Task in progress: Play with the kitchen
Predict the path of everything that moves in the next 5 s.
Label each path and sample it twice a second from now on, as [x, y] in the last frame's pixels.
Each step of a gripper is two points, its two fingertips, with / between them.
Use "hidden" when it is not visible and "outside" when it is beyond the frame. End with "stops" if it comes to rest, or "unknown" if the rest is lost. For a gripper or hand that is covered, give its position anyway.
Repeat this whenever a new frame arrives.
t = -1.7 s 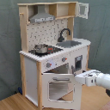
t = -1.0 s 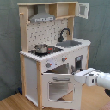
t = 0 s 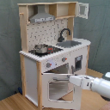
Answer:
gripper: [69, 75]/[75, 74] [68, 77]/[74, 77] [67, 78]/[73, 80] [67, 79]/[72, 82] [68, 79]/[72, 83] [68, 79]/[72, 84] [69, 79]/[72, 86] [71, 80]/[72, 88] [72, 82]/[73, 90] [73, 82]/[73, 90] [74, 81]/[73, 90]

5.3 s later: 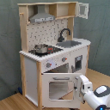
white oven door with window: [61, 90] [60, 88] [59, 87] [58, 86] [57, 85] [56, 84] stops
gripper: [76, 78]/[75, 86] [77, 72]/[76, 80] [74, 69]/[73, 77] [70, 68]/[70, 76] [67, 67]/[67, 74] [65, 66]/[65, 74] [68, 68]/[68, 76] [72, 69]/[72, 76] [73, 67]/[74, 75] [72, 65]/[74, 71] [71, 63]/[74, 69]

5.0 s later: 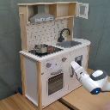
gripper: [71, 63]/[74, 69] [68, 61]/[72, 66] [66, 60]/[71, 64] [65, 59]/[70, 64] [63, 59]/[68, 63] [62, 58]/[67, 62] [61, 57]/[66, 61] [62, 58]/[64, 60] [64, 59]/[64, 59] stops

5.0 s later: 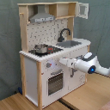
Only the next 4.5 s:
gripper: [64, 59]/[64, 59] [64, 59]/[64, 59] [64, 59]/[64, 59] [64, 59]/[64, 59] [64, 59]/[64, 59] [64, 59]/[64, 59] [60, 62]/[66, 56] [60, 61]/[66, 57] [60, 60]/[66, 57] [60, 60]/[66, 58]

